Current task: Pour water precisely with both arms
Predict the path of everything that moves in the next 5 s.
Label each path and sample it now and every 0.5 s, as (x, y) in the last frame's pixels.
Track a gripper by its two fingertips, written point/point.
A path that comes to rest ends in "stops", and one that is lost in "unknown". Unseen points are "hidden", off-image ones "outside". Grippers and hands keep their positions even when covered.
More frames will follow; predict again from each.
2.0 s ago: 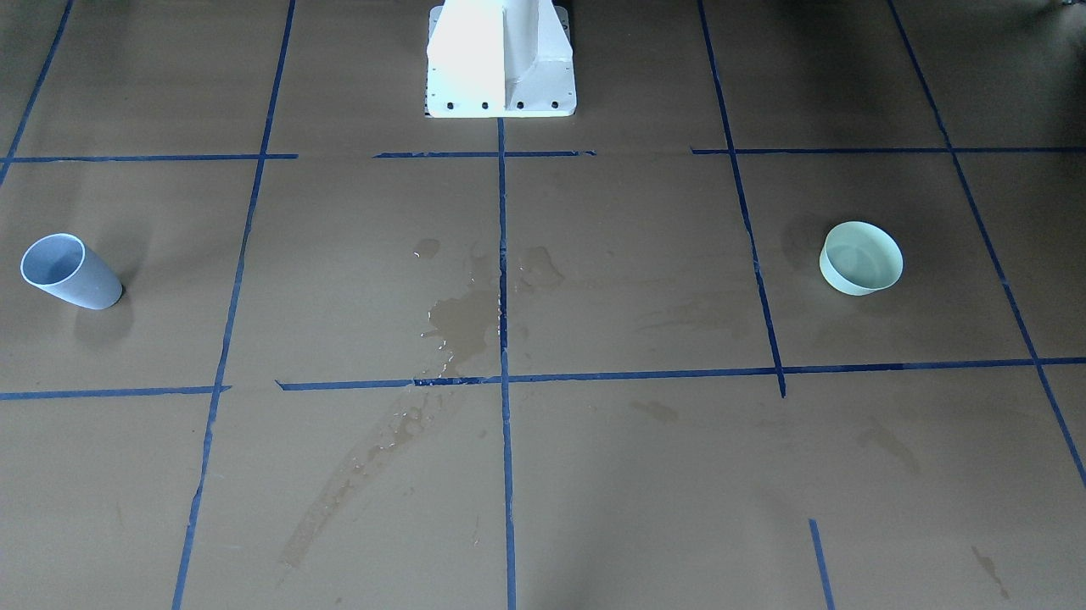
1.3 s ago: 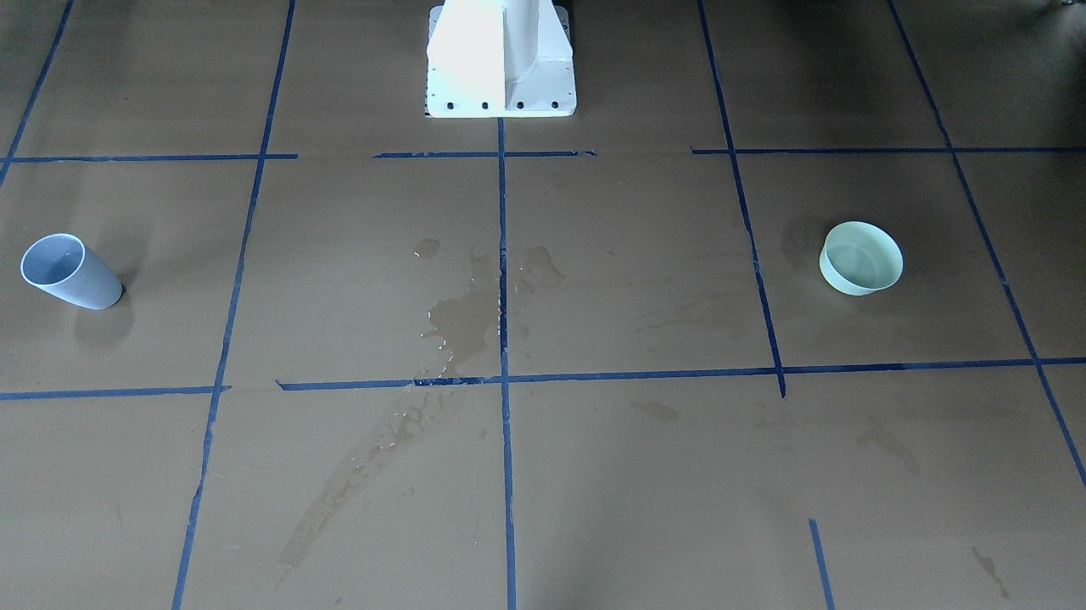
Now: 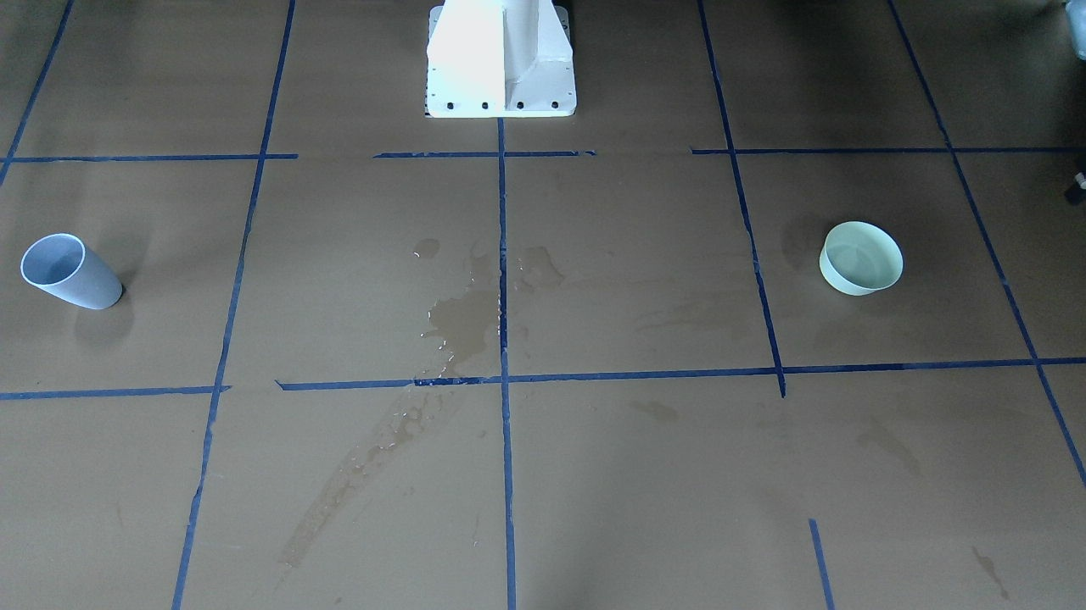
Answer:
pale green bowl: (860, 258) (860, 258) (860, 258) (860, 258) (828, 263) (732, 260) (603, 253) (535, 259) (497, 271) stops
robot's left gripper: outside/(1070, 203) (1016, 220)/(962, 219) (936, 235)/(886, 238) (912, 251)/(868, 256) (869, 258)/(868, 258) (785, 262)/(784, 262) (634, 242)/(633, 243) (548, 256)/(547, 256) (535, 262)/(530, 263) (558, 247)/(515, 254) (661, 221)/(601, 224)

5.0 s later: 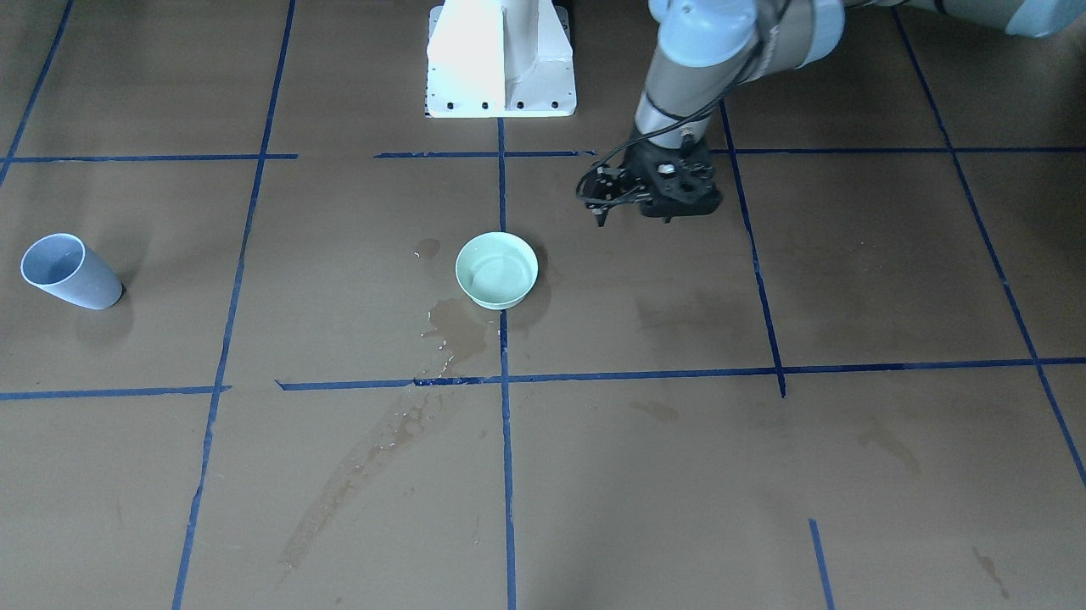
robot's left gripper: (661, 221)/(601, 224) (717, 206)/(655, 205) stops
robot's right gripper: outside outside (6, 181)/outside (83, 173)/(12, 184) (94, 184)/(27, 193) (103, 205)/(38, 211) (117, 220)/(54, 225) (111, 232)/(47, 236) (115, 235)/(50, 239) (127, 248)/(64, 252) (115, 259)/(50, 261)

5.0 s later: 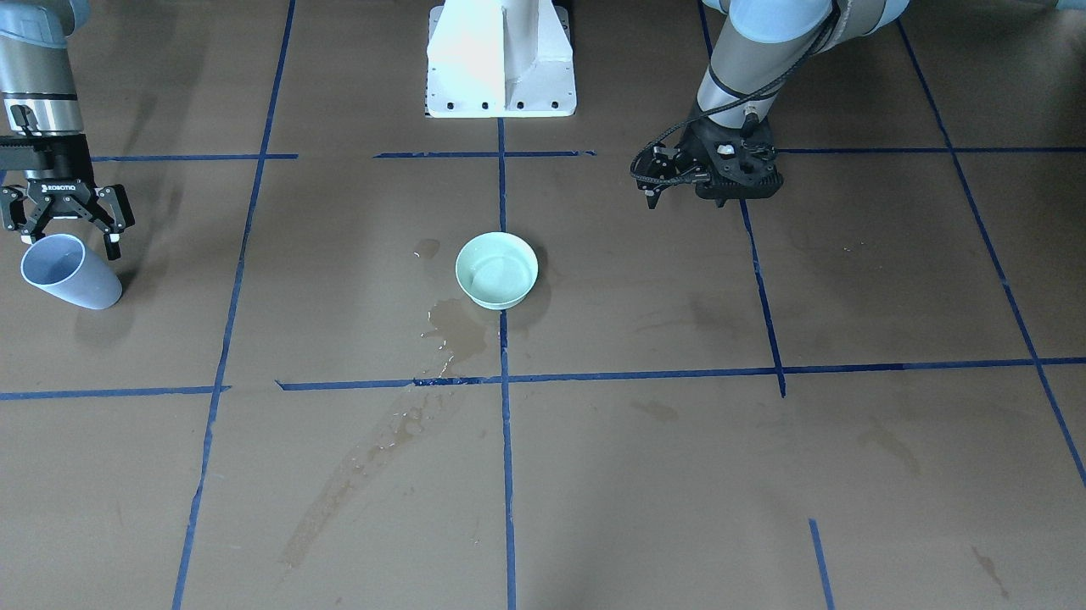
light blue cup: (71, 271) (71, 271) (71, 271) (75, 270) (88, 267) (100, 265) (136, 264) (235, 259) (365, 239) (404, 222) (406, 228)
robot's right gripper: (115, 259)/(50, 261) (114, 269)/(48, 270) (114, 280)/(48, 280) (109, 283)/(47, 284) (100, 287)/(44, 287) (117, 277)/(61, 280) (174, 274)/(116, 279) (270, 276)/(210, 279) (396, 250)/(337, 251) (429, 235)/(373, 231) (433, 243)/(381, 237)

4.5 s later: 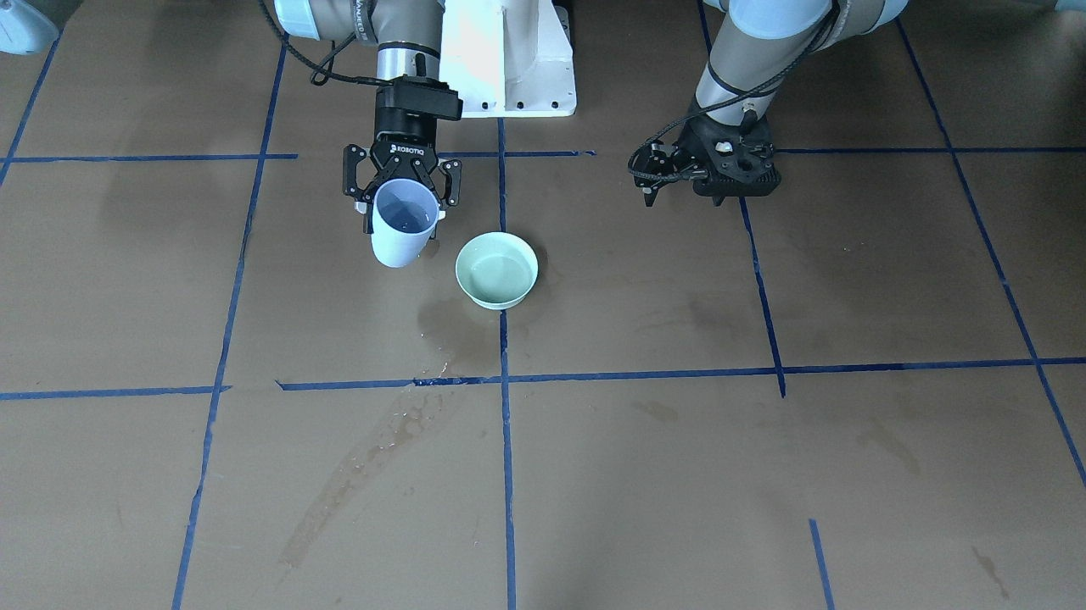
light blue cup: (404, 222) (406, 228) (409, 235) (411, 239) (412, 239) (413, 238) (414, 238) (415, 237) (417, 236) (421, 234) (426, 233)
robot's right gripper: (429, 235)/(373, 231) (433, 243)/(381, 237) (433, 251)/(385, 244) (430, 252)/(385, 245) (430, 251)/(389, 242) (426, 250)/(391, 241) (423, 249)/(394, 241) (425, 246)/(399, 237) stops

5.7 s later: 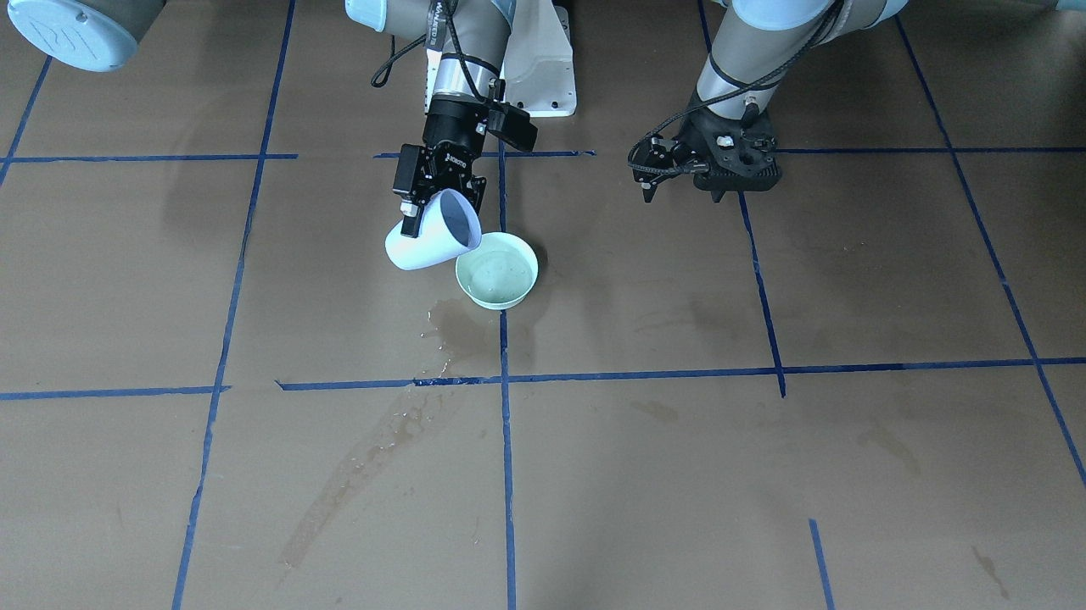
light blue cup: (433, 230) (452, 227) (451, 222) (409, 210) (340, 211) (258, 217) (194, 236) (135, 258) (78, 281) stops
robot's right gripper: (448, 243)/(412, 233) (474, 240)/(425, 234) (496, 231)/(441, 234) (461, 218)/(403, 224) (380, 215)/(319, 219) (300, 228)/(238, 234) (231, 249)/(169, 250) (170, 274)/(112, 276) (119, 292)/(60, 295) stops

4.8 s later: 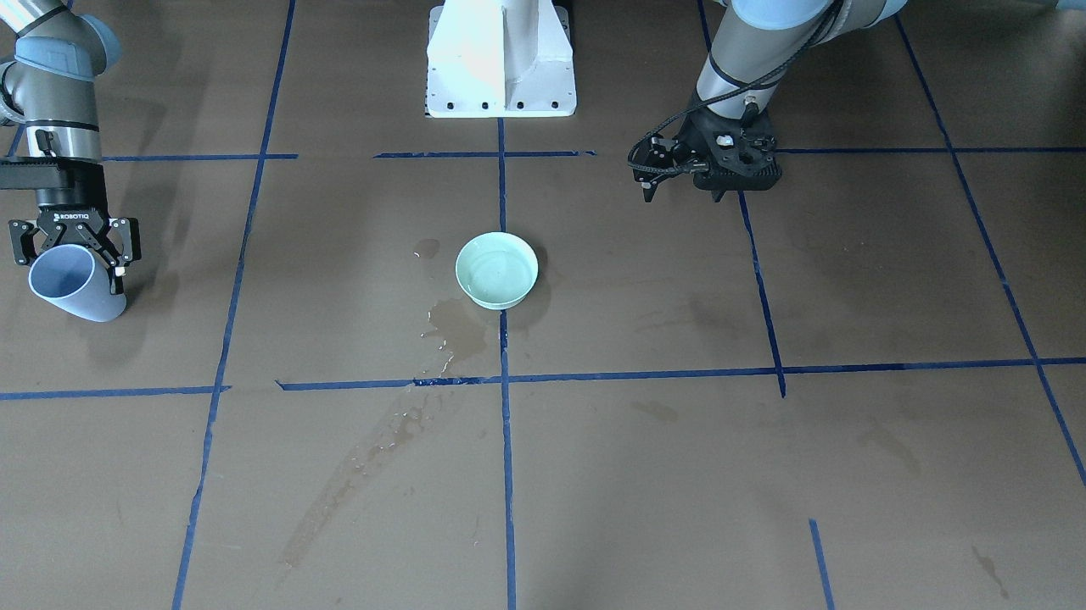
robot's right gripper: (117, 294)/(58, 297) (120, 293)/(59, 297) (125, 290)/(55, 294) (121, 289)/(51, 293) (99, 281)/(28, 284) (102, 273)/(34, 278) (116, 268)/(49, 273) (131, 253)/(66, 260) (99, 235)/(34, 244) (61, 225)/outside (37, 220)/outside

